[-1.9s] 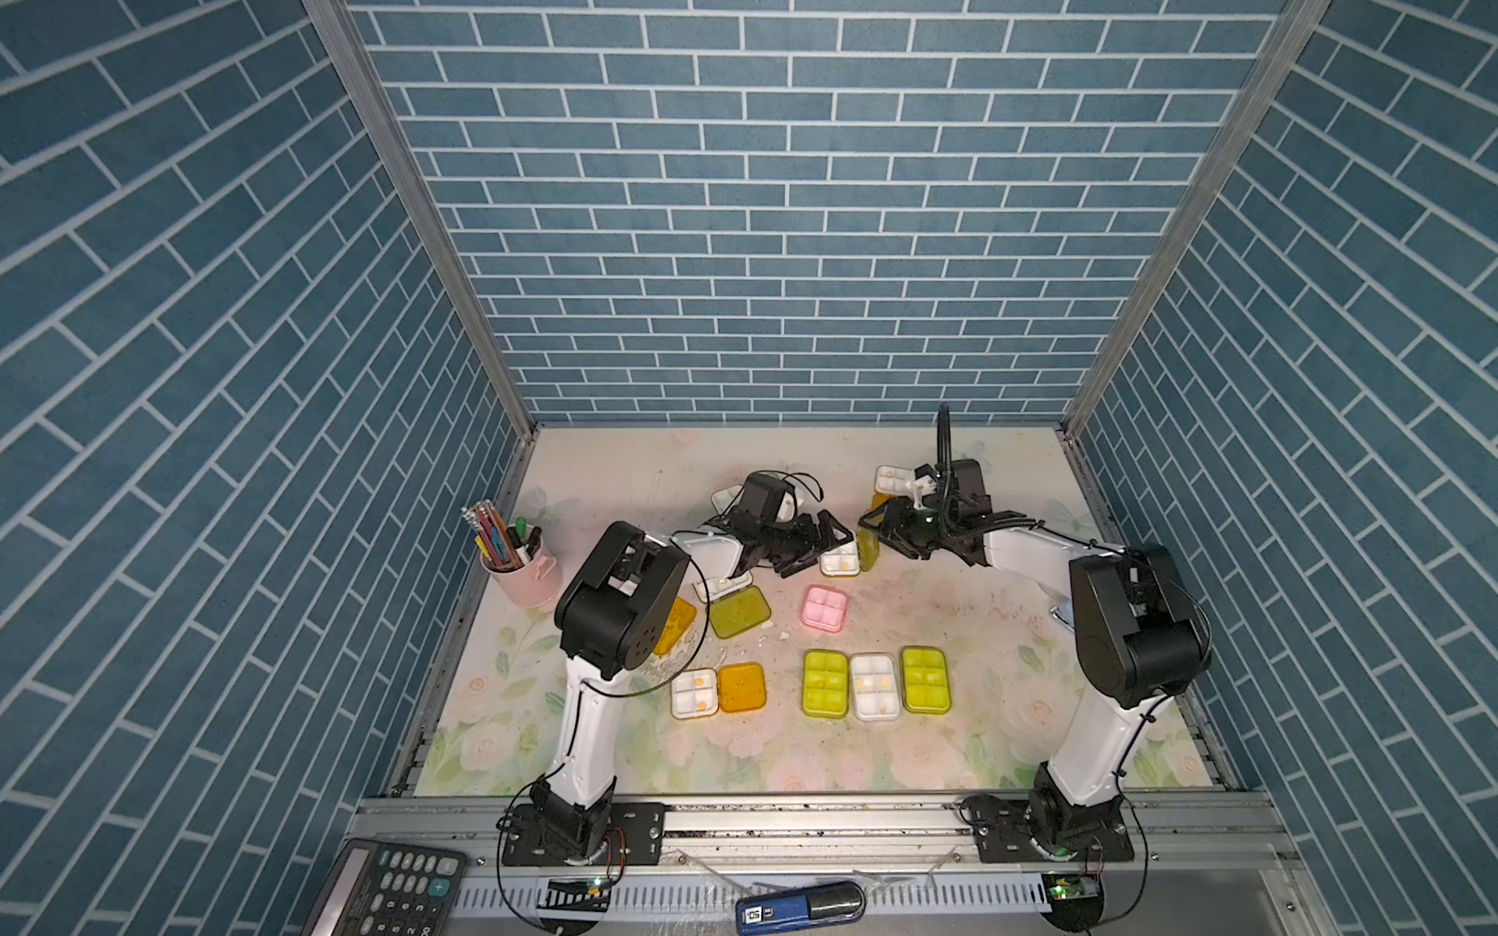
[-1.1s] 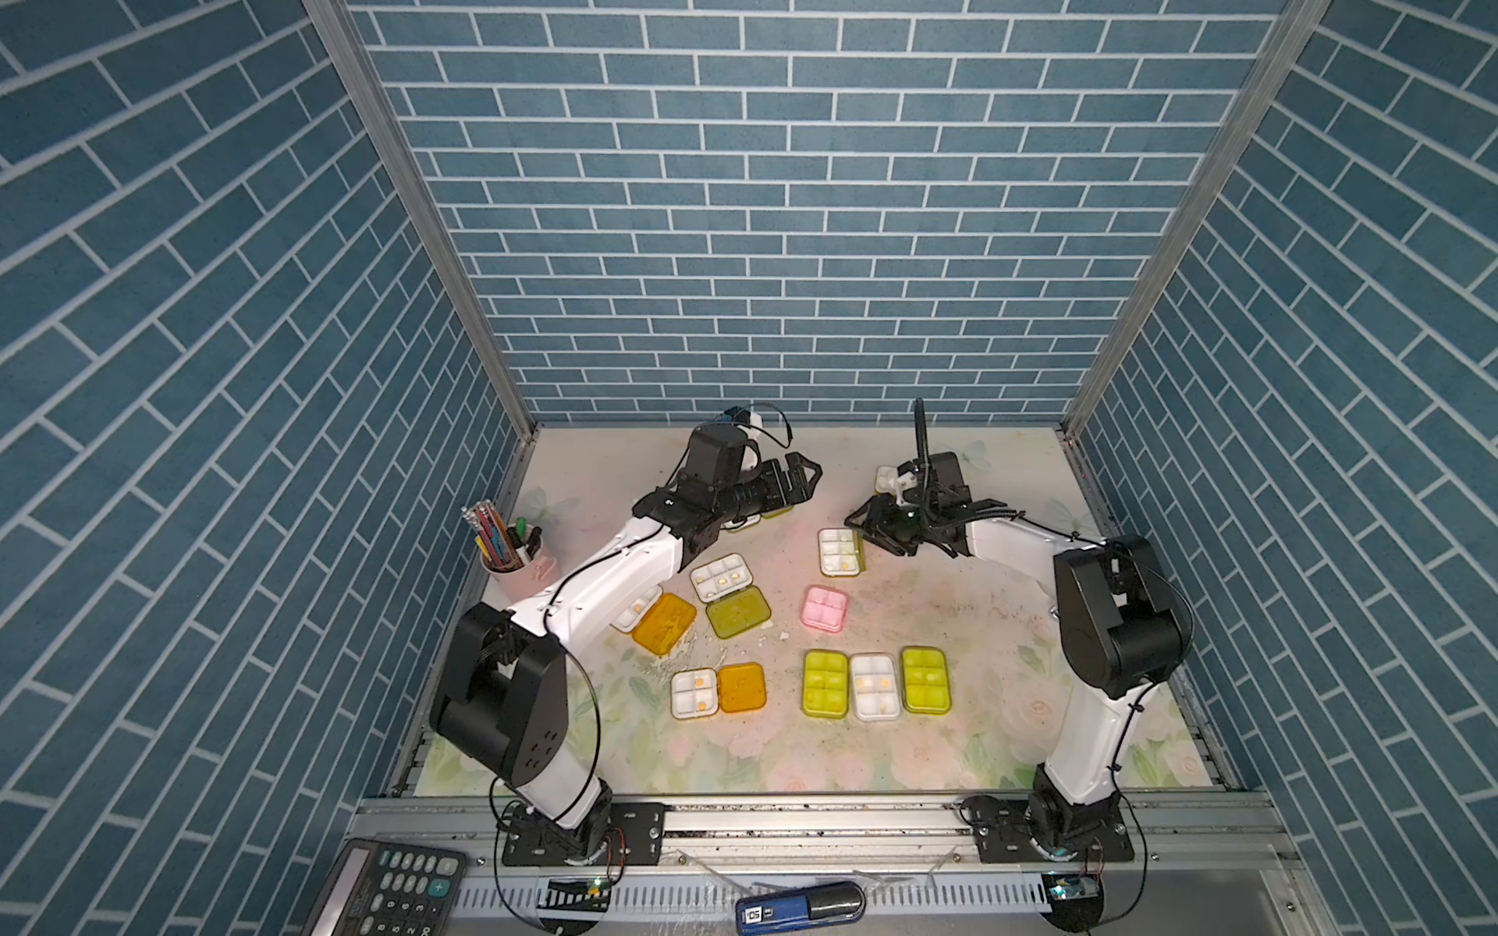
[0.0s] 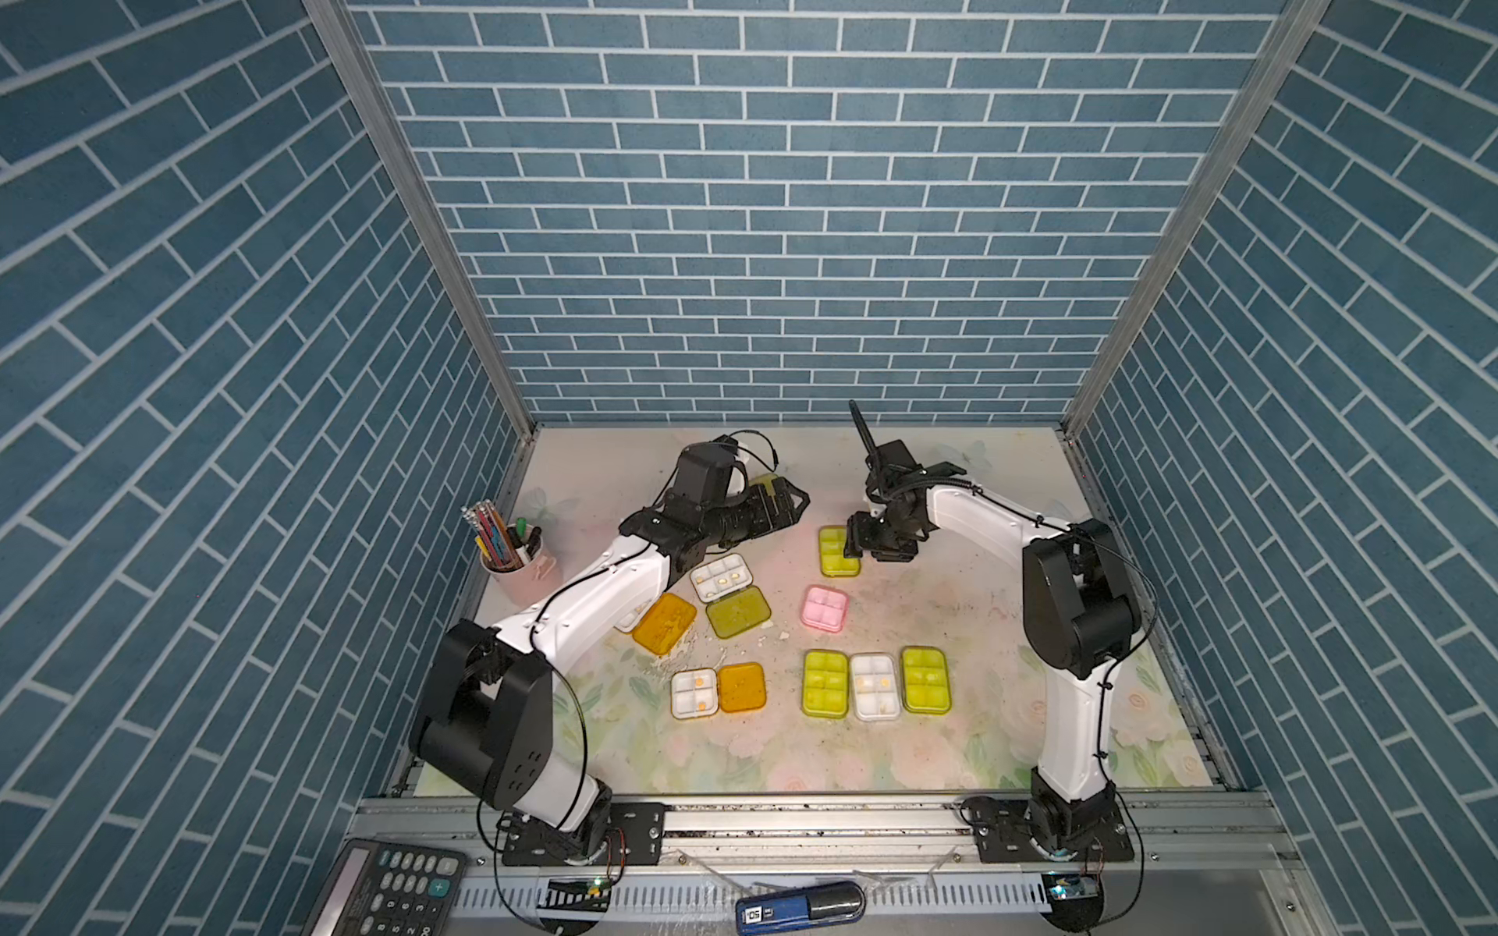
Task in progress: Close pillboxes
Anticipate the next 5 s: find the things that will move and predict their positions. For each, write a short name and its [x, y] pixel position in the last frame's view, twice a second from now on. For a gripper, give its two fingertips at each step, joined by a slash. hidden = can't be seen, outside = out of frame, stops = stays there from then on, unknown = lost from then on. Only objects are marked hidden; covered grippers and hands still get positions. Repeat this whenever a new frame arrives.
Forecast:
green-lidded pillbox: [838, 552] [838, 552] [838, 552] [838, 552] [840, 552] [859, 571] [885, 608] [871, 608] stops
robot's left gripper: [762, 517]/[807, 499] [763, 520]/[807, 500] [762, 520]/[805, 499] [762, 519]/[805, 498] [761, 518]/[803, 497] [760, 517]/[803, 496] [759, 516]/[802, 495] [759, 516]/[802, 495] [759, 516]/[802, 495] [756, 503]/[799, 485] [725, 489]/[762, 472]
robot's right gripper: [845, 554]/[876, 557] [834, 551]/[866, 552] [834, 555]/[866, 555] [827, 544]/[865, 543] [818, 547]/[859, 541] [838, 560]/[875, 555] [862, 598]/[900, 599] [848, 596]/[890, 601] [849, 600]/[892, 605] [868, 518]/[916, 522] [911, 464]/[955, 472]

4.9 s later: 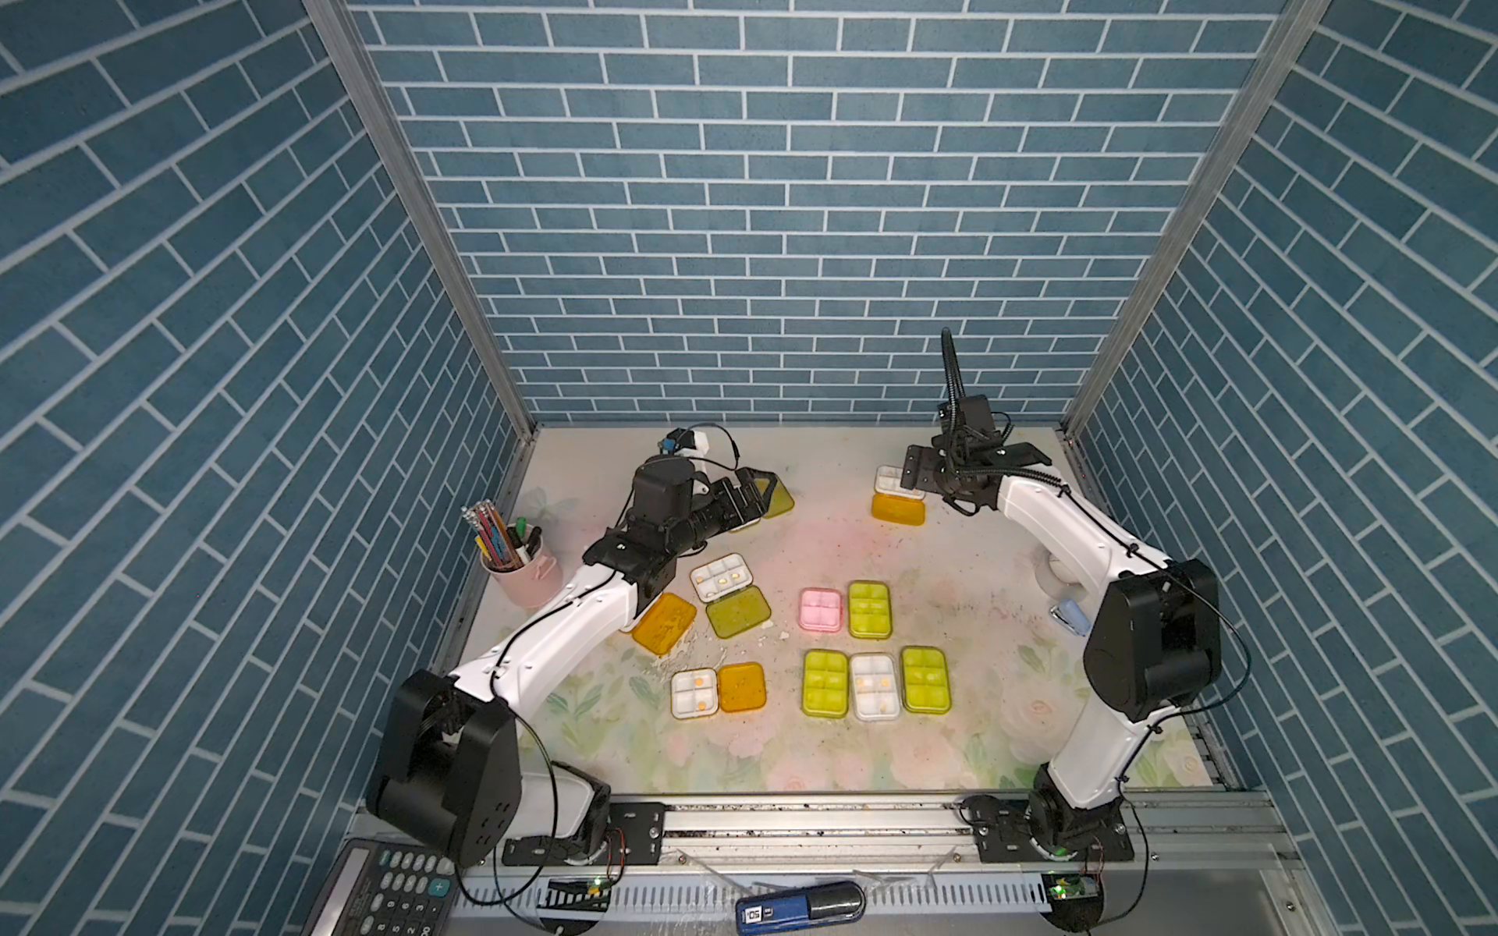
robot's left gripper: [732, 496]/[774, 478] [697, 482]/[731, 459] [716, 499]/[747, 470] [731, 505]/[760, 475] [734, 501]/[762, 472] [735, 503]/[764, 474] [739, 505]/[768, 476] [766, 495]/[801, 472] [827, 515]/[862, 494] [833, 519]/[864, 494] [840, 518]/[869, 492]
robot's right gripper: [907, 470]/[956, 480] [905, 441]/[945, 449] [919, 454]/[955, 469] [910, 455]/[941, 473] [900, 459]/[927, 478] [863, 456]/[888, 473] [828, 470]/[851, 483] [887, 452]/[912, 466] [932, 468]/[948, 483] [918, 484]/[934, 504] [903, 483]/[918, 504]

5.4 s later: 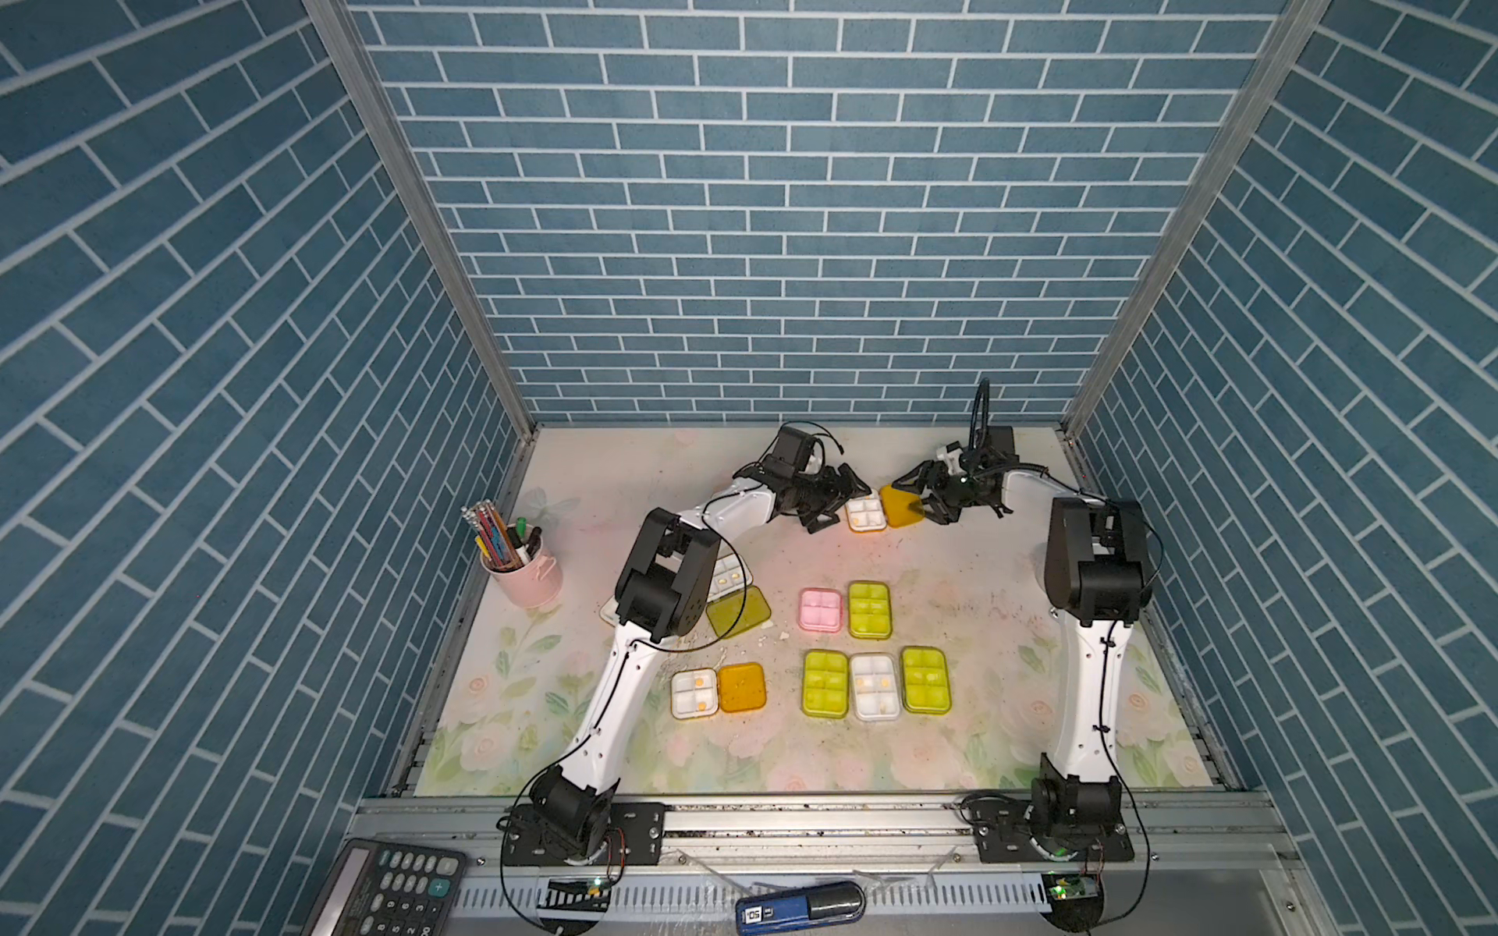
robot's left gripper: [840, 516]/[870, 490] [845, 515]/[874, 490] [839, 520]/[869, 495] [783, 492]/[817, 470] [773, 524]/[807, 502] [755, 523]/[785, 494] stops
robot's right gripper: [892, 485]/[907, 506] [884, 481]/[900, 501] [878, 475]/[895, 493] [865, 473]/[883, 491] [864, 463]/[888, 474] [855, 505]/[887, 507] [861, 511]/[893, 511] [862, 512]/[893, 512] [859, 511]/[892, 511] [841, 496]/[877, 493] [841, 506]/[875, 501]

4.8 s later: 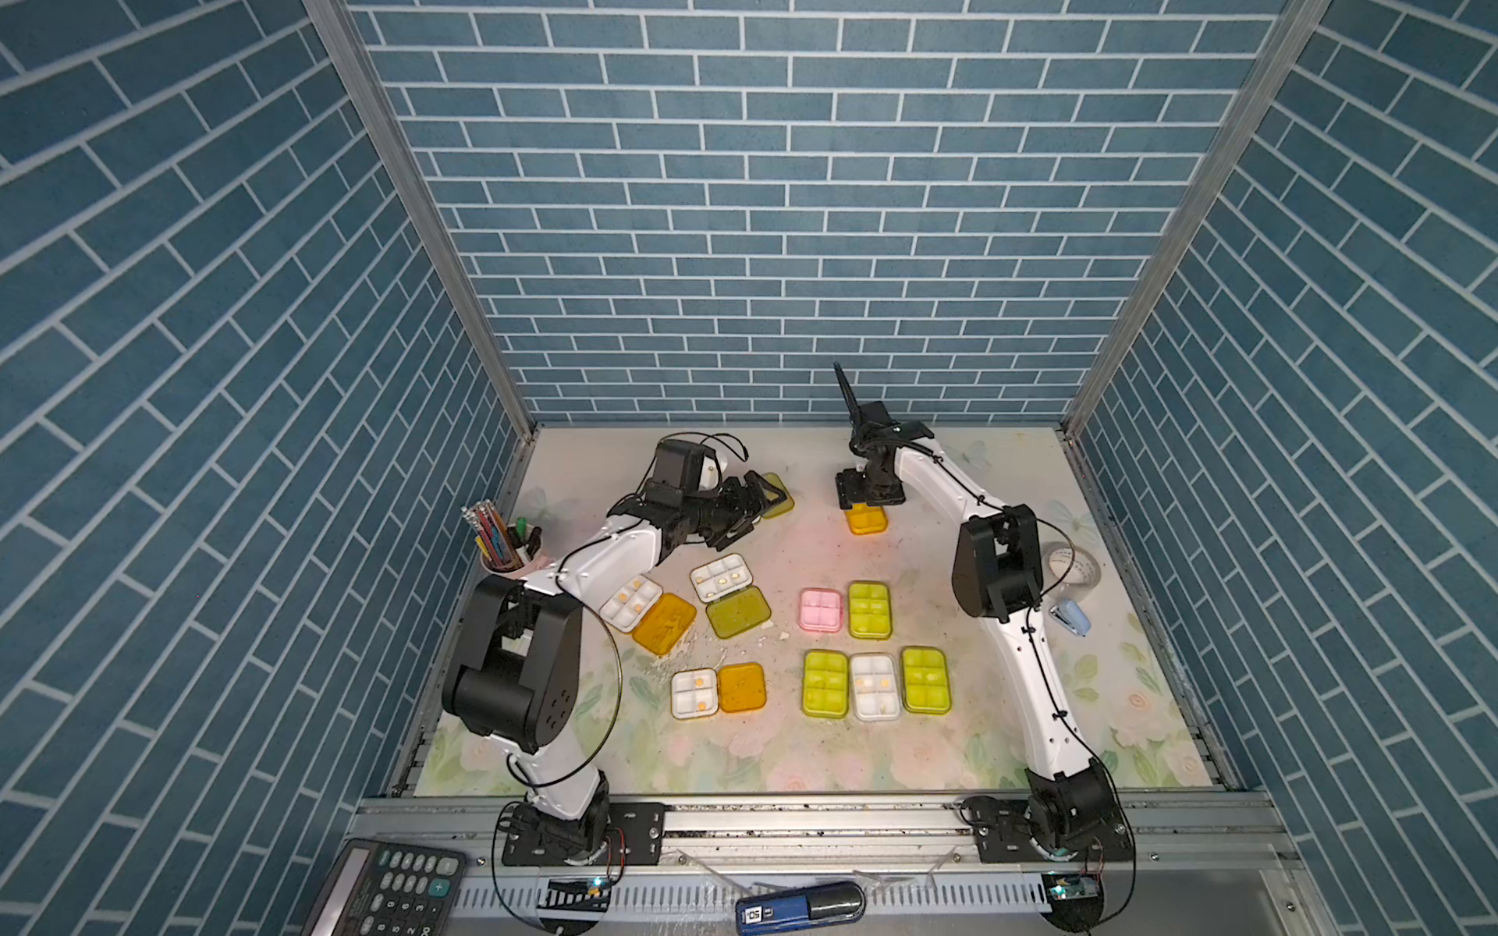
orange-lidded pillbox: [866, 510] [866, 510] [885, 519] [922, 587] [920, 608] stops
robot's left gripper: [753, 524]/[784, 496] [751, 521]/[782, 493] [751, 521]/[782, 492] [751, 515]/[782, 486] [751, 518]/[781, 489] [751, 518]/[781, 489] [747, 518]/[778, 488] [730, 513]/[759, 482] [709, 517]/[736, 484] [698, 525]/[726, 492] [701, 528]/[728, 495]
robot's right gripper: [840, 505]/[875, 502] [842, 506]/[875, 502] [862, 510]/[898, 507] [900, 573]/[940, 576] [899, 594]/[938, 600] [898, 602]/[937, 607] [892, 601]/[934, 608] [897, 592]/[939, 598] [892, 561]/[933, 565] [849, 510]/[884, 515] [806, 492]/[832, 499]

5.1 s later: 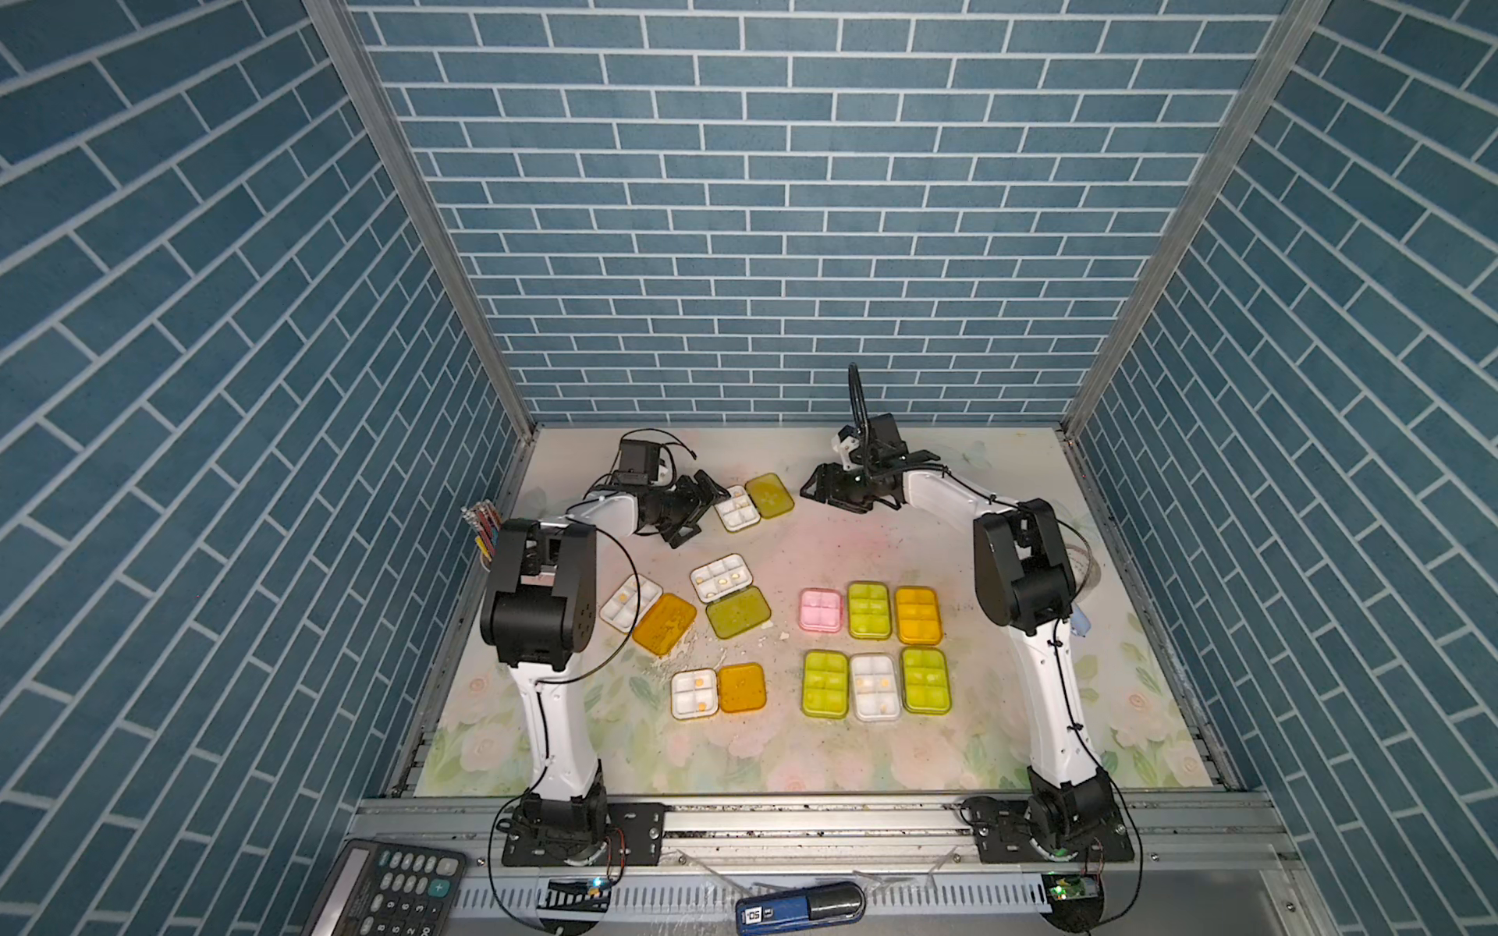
robot's left gripper: [700, 526]/[728, 494] [701, 512]/[728, 479] [725, 505]/[752, 474] [732, 496]/[758, 465] [737, 499]/[764, 468] [742, 512]/[768, 480] [696, 502]/[721, 467] stops
robot's right gripper: [800, 492]/[825, 500] [781, 487]/[803, 497] [777, 495]/[799, 505] [780, 501]/[801, 512] [779, 494]/[799, 506] [778, 480]/[798, 492] [763, 477]/[783, 488] [760, 482]/[785, 490] [763, 503]/[792, 504] stops

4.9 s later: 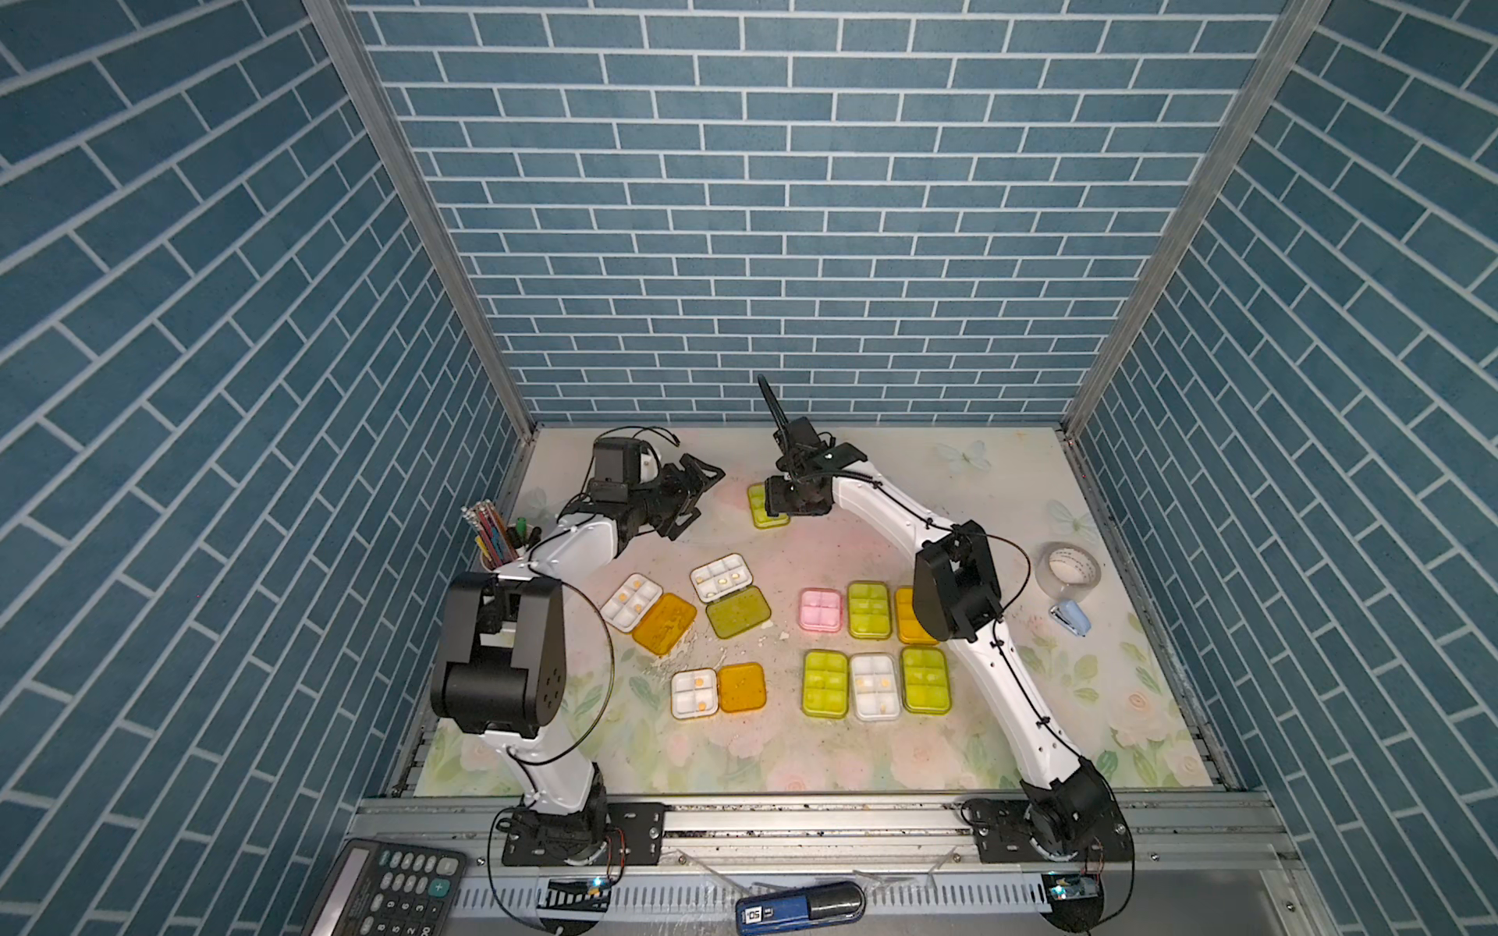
green-lidded pillbox: [768, 505] [770, 505] [772, 507] [784, 512] [796, 531] [798, 534] [820, 540] [906, 560] [984, 671] [978, 682] [974, 686]
robot's right gripper: [765, 508]/[794, 507] [751, 517]/[787, 512] [752, 518]/[787, 510] [764, 527]/[798, 519] [781, 556]/[822, 545] [773, 525]/[818, 515] [790, 537]/[824, 530] [893, 541]/[934, 540] [961, 664]/[1007, 666] [955, 675]/[1001, 681] [951, 676]/[1002, 685]

